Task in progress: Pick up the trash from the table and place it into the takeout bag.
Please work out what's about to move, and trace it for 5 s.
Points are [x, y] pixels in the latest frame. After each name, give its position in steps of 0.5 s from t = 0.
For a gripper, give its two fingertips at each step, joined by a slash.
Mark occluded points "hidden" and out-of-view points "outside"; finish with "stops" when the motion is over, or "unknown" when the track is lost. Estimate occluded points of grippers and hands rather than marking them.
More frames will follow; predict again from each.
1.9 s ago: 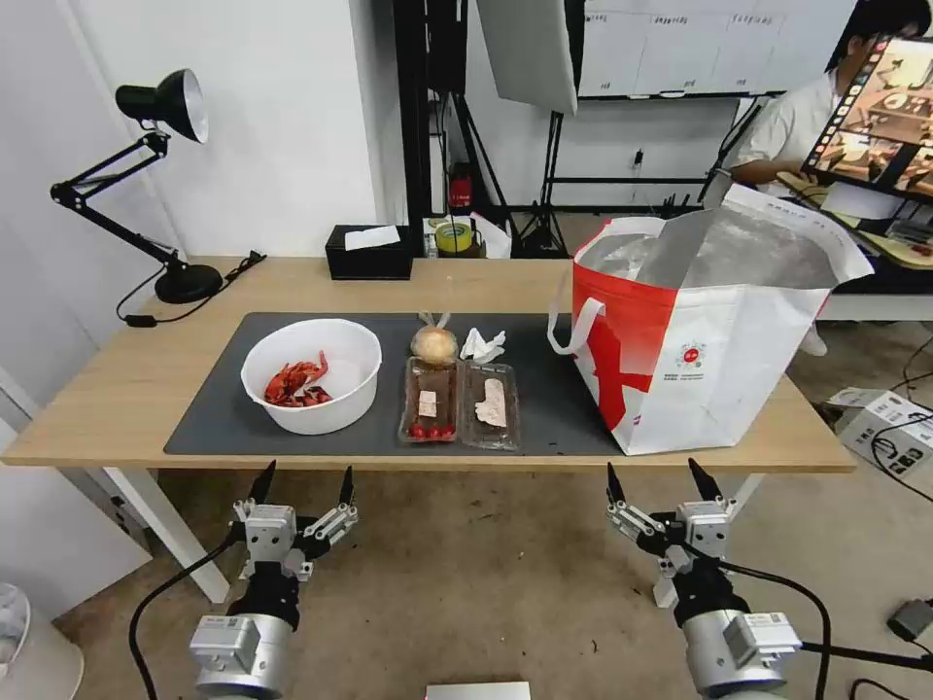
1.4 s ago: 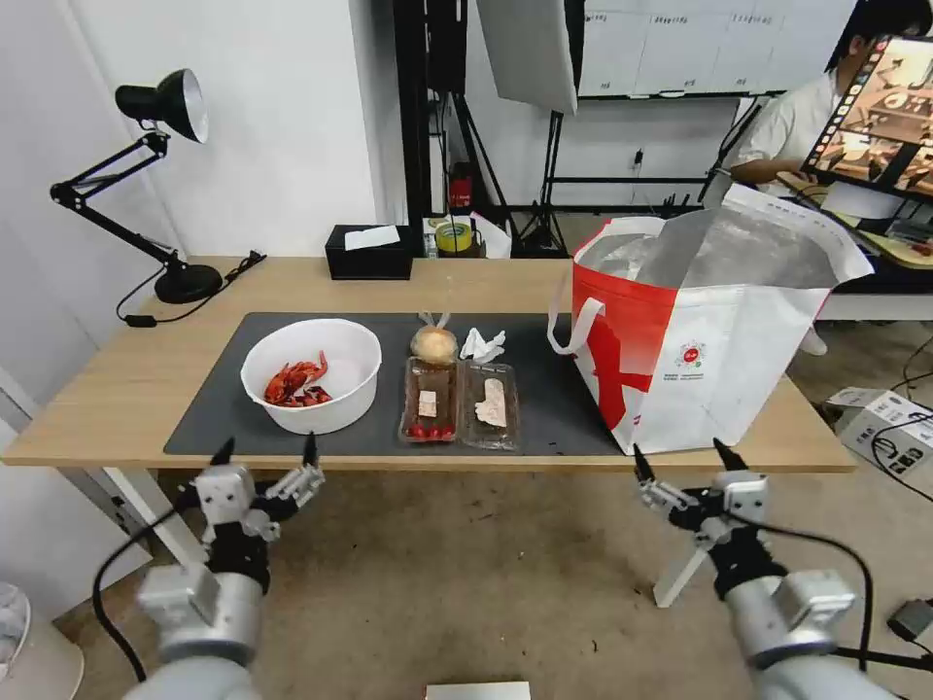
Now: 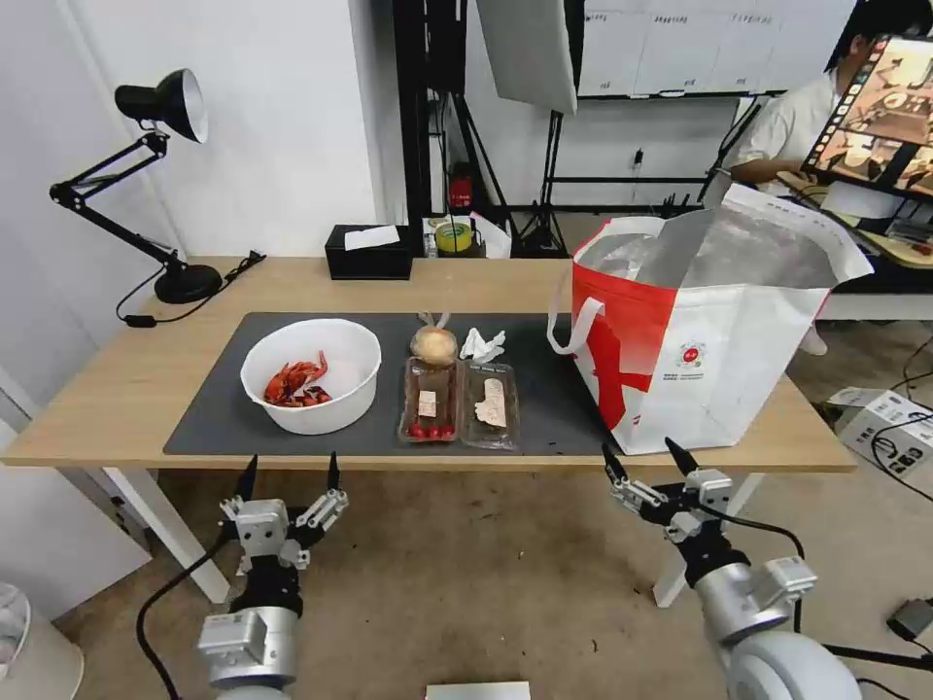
robot's left gripper: [256, 463]/[337, 458] [264, 470]/[343, 467] [265, 470]/[343, 467] [244, 465]/[323, 463] [229, 466]/[308, 464] [231, 464]/[309, 462] [227, 466]/[306, 463] stops
robot's right gripper: [666, 446]/[604, 451] [651, 454]/[589, 460] [597, 455]/[549, 450] [524, 451]/[507, 415] [487, 452]/[475, 408] [475, 458]/[465, 413] [470, 455]/[463, 408] [468, 452]/[463, 405] [470, 448]/[466, 400] [473, 437]/[469, 390] [481, 422]/[471, 378]

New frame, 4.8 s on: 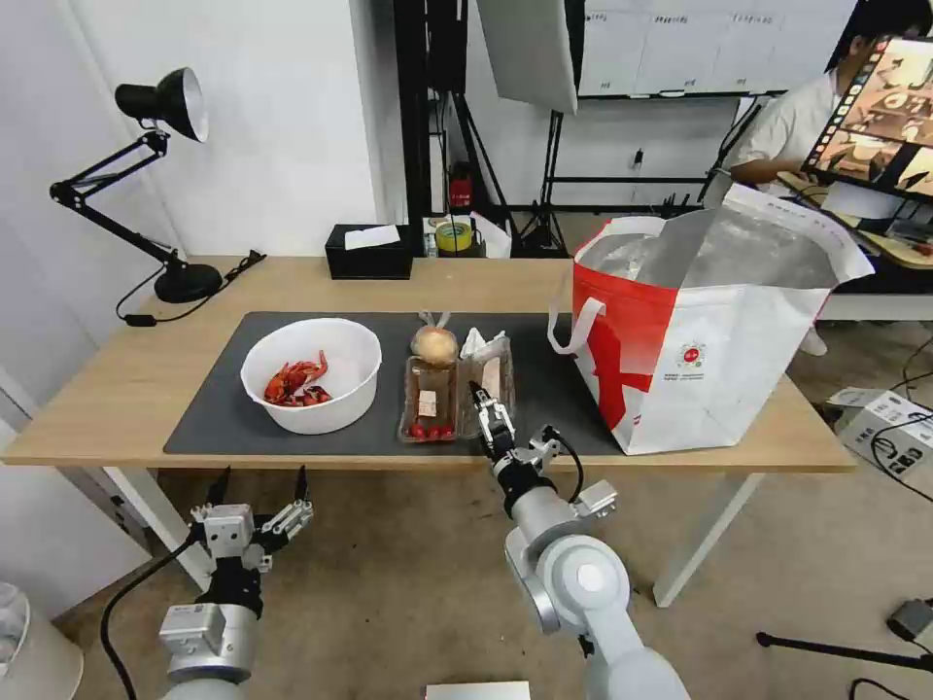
clear plastic clamshell container: [456, 395] [446, 391] [436, 394] [430, 397] stops
robot's left gripper: [227, 473]/[304, 469] [223, 470]/[301, 466] [214, 470]/[294, 466] [215, 468]/[295, 464] [209, 464]/[291, 460] [207, 464]/[289, 459] [211, 462]/[291, 456] [215, 460]/[295, 455] [219, 459]/[299, 455] [226, 451]/[304, 446] [299, 443]/[357, 431]
robot's right gripper: [478, 430]/[470, 385] [479, 409]/[468, 365] [431, 410]/[412, 366] [433, 404]/[409, 362] [463, 317]/[430, 321] [429, 336]/[423, 339] [422, 356]/[422, 356] [426, 364]/[425, 364] [427, 367]/[427, 367] [426, 365]/[426, 366] [423, 354]/[423, 354]

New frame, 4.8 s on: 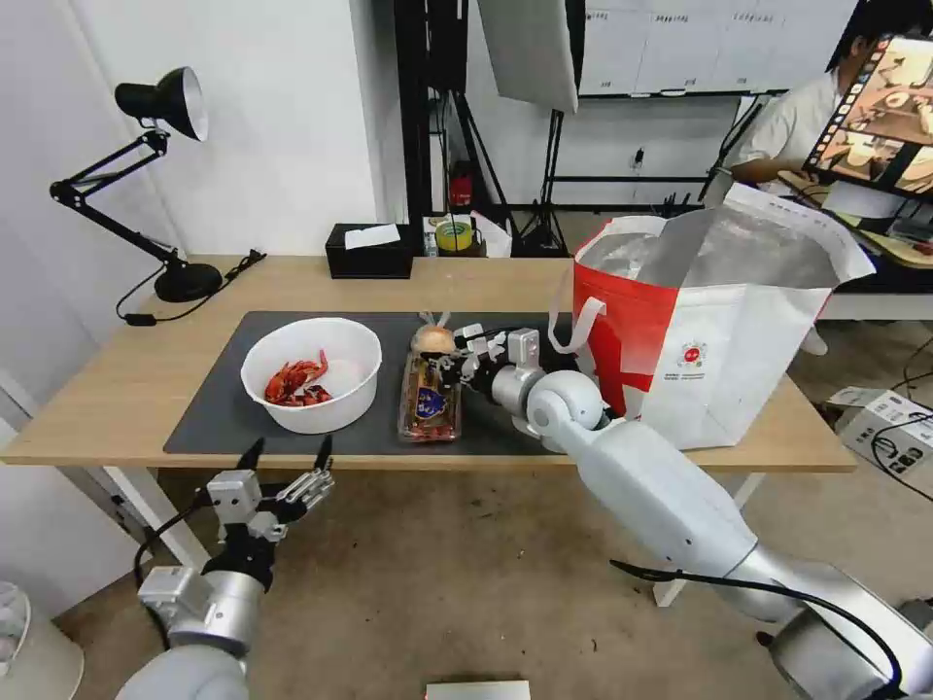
robot's left gripper: [260, 443]/[330, 438] [341, 447]/[385, 426] [352, 438]/[385, 410] [357, 419]/[388, 391] [374, 426]/[405, 396] [380, 422]/[412, 392] [388, 421]/[420, 392] [393, 420]/[426, 391] [399, 415]/[433, 387] [405, 414]/[438, 386] [407, 412]/[434, 390]
robot's right gripper: [424, 356]/[424, 356] [423, 355]/[423, 355] [423, 352]/[423, 352] [430, 346]/[429, 346] [434, 342]/[434, 342] [434, 345]/[434, 345] stops

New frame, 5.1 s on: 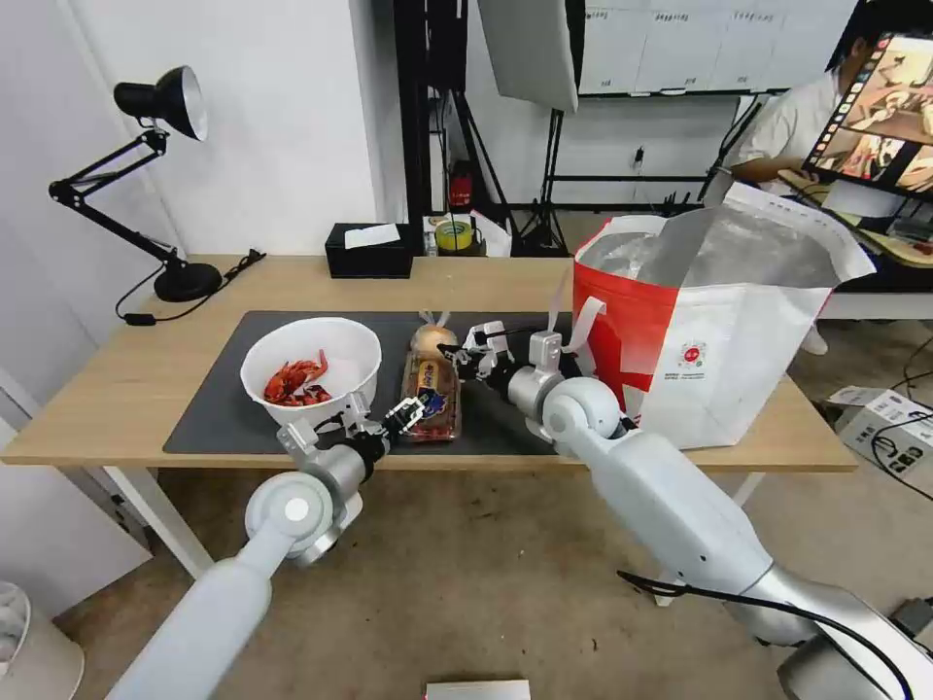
clear plastic clamshell container: [430, 398] [432, 399] [432, 398] [432, 392] [430, 380] [463, 325] [504, 260] [545, 194] [634, 189] [663, 211] [675, 233]
robot's left gripper: [409, 411]/[433, 391] [419, 403]/[422, 400] [420, 401]/[420, 400] [421, 395]/[421, 395] [416, 383]/[417, 383] [411, 352]/[411, 352] [427, 273]/[427, 273] [537, 196]/[537, 196] [622, 191]/[623, 191] [649, 213]/[649, 213] [648, 241]/[662, 243]
robot's right gripper: [440, 348]/[440, 348] [440, 352]/[439, 352] [440, 354]/[440, 354] [445, 345]/[444, 345] [519, 351]/[496, 357] [579, 395]/[526, 413] [623, 449]/[563, 465] [623, 465]/[562, 480] [613, 480]/[552, 494] [609, 485]/[549, 498] [603, 485]/[544, 499]

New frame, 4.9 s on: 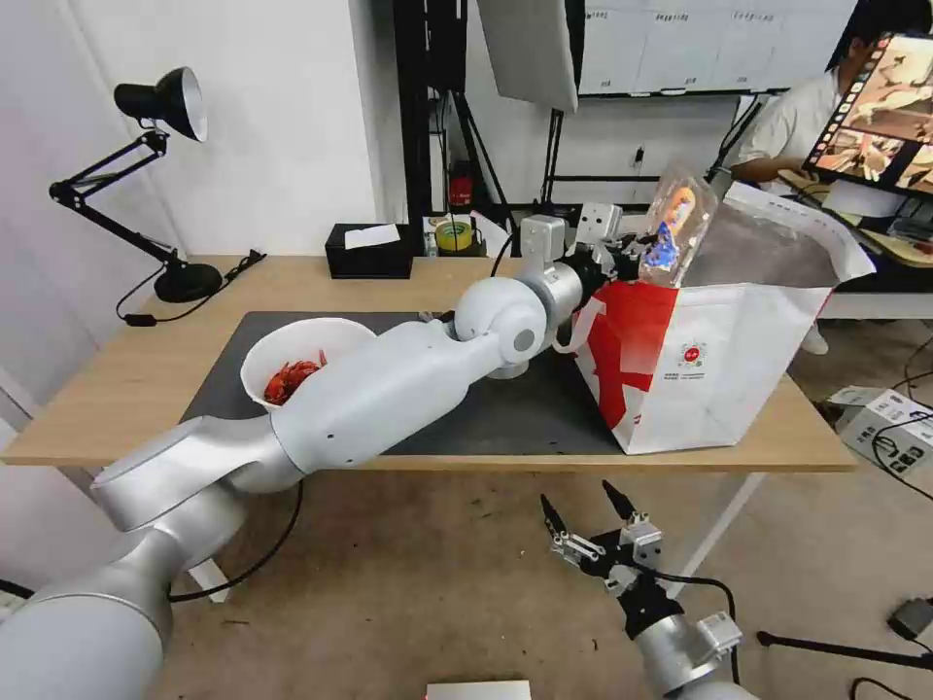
robot's left gripper: [650, 237]/[656, 238] [630, 239]/[675, 244] [561, 196]/[629, 211] [393, 268]/[452, 302] [326, 330]/[389, 361] [268, 385]/[336, 401] [227, 448]/[297, 453] [233, 450]/[301, 457] [235, 455]/[303, 463] [242, 450]/[310, 461] [249, 446]/[315, 457]
robot's right gripper: [603, 486]/[544, 500] [597, 487]/[538, 500] [608, 472]/[547, 486] [609, 470]/[549, 484] [610, 467]/[549, 482] [628, 466]/[565, 479] [662, 463]/[592, 477] [660, 469]/[591, 483] [638, 455]/[574, 469] [558, 394]/[502, 419] [509, 339]/[454, 354]

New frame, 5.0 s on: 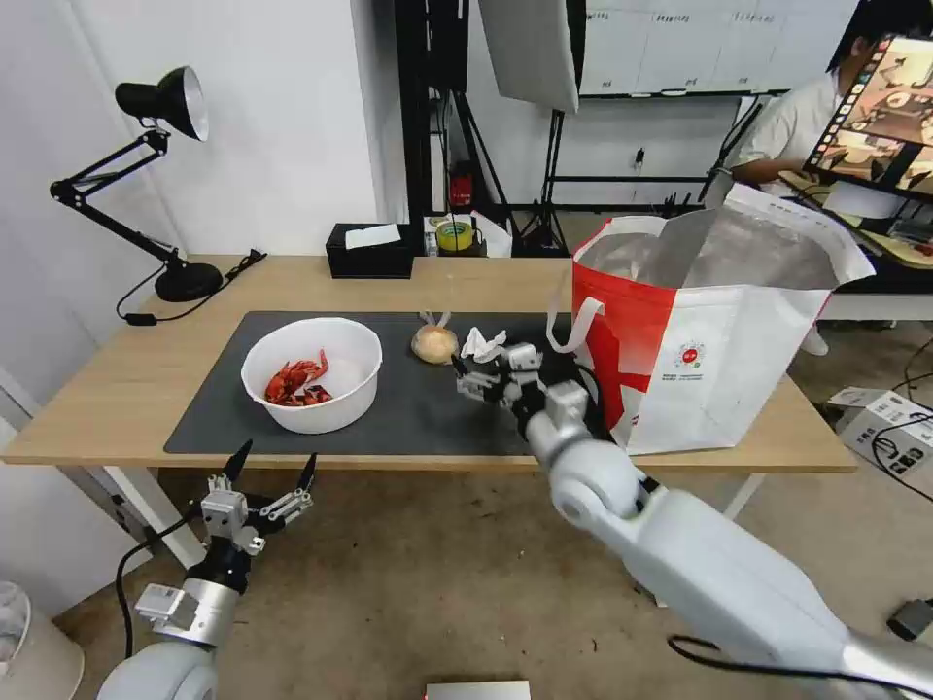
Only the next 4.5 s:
robot's left gripper: [249, 446]/[315, 457] [253, 452]/[318, 462] [257, 449]/[321, 459] [259, 446]/[323, 457] [262, 447]/[326, 458] [265, 448]/[329, 459] [268, 449]/[331, 459] stops
robot's right gripper: [509, 339]/[454, 354] [508, 335]/[454, 335] [511, 336]/[461, 332] [505, 337]/[455, 335] [501, 335]/[451, 334] [506, 336]/[456, 334] [513, 341]/[463, 338] [514, 347]/[464, 345] [509, 349]/[460, 347] [501, 347]/[473, 345]

